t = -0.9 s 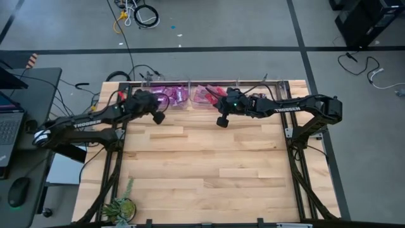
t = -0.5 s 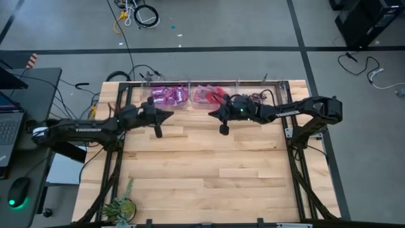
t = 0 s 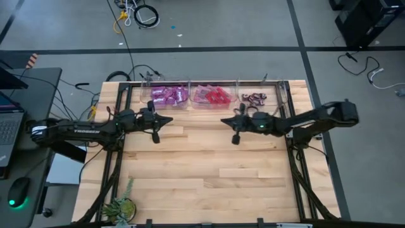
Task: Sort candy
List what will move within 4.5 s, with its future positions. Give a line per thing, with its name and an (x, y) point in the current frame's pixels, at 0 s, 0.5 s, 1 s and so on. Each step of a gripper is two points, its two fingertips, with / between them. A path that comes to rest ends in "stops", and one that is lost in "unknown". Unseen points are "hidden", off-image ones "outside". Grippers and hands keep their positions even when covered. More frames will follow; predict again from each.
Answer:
robot's left gripper: (173, 118)/(173, 118) (169, 119)/(169, 119) (163, 120)/(163, 120) (158, 124)/(158, 124) stops
robot's right gripper: (219, 120)/(219, 120) (237, 118)/(237, 118) (246, 122)/(246, 122) (250, 123)/(250, 123) stops

